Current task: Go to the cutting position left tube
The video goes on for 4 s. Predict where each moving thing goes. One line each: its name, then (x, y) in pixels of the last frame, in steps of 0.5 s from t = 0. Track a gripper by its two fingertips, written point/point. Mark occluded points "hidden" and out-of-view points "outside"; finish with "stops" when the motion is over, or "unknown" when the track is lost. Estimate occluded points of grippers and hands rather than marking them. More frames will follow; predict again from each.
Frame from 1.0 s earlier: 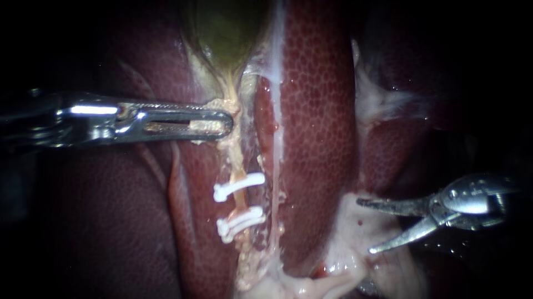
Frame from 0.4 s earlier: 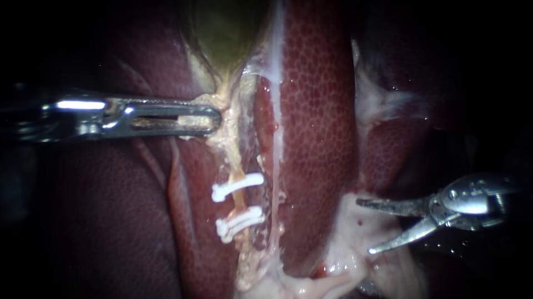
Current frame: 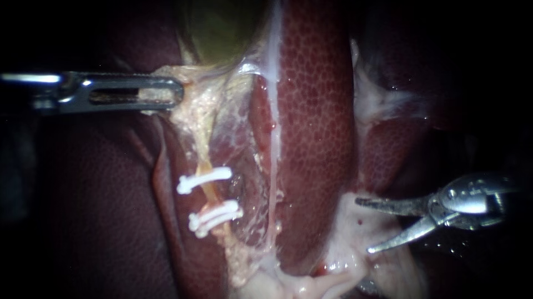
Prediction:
yellowish duct with white clips: (207, 177) (195, 171) (195, 171) (195, 171) (196, 172) (195, 173) stops
left gripper: (183, 93)/(181, 86) (166, 81)/(163, 76) (165, 81)/(162, 76) (166, 83)/(164, 77) (168, 84)/(166, 77) (169, 84)/(167, 78) stops
right gripper: (355, 201)/(368, 251) (354, 201)/(367, 251) (324, 195)/(335, 243) (265, 175)/(265, 218) (227, 174)/(224, 215) (215, 177)/(207, 216) (202, 180)/(189, 217) (187, 182)/(172, 217) (169, 183)/(154, 216)

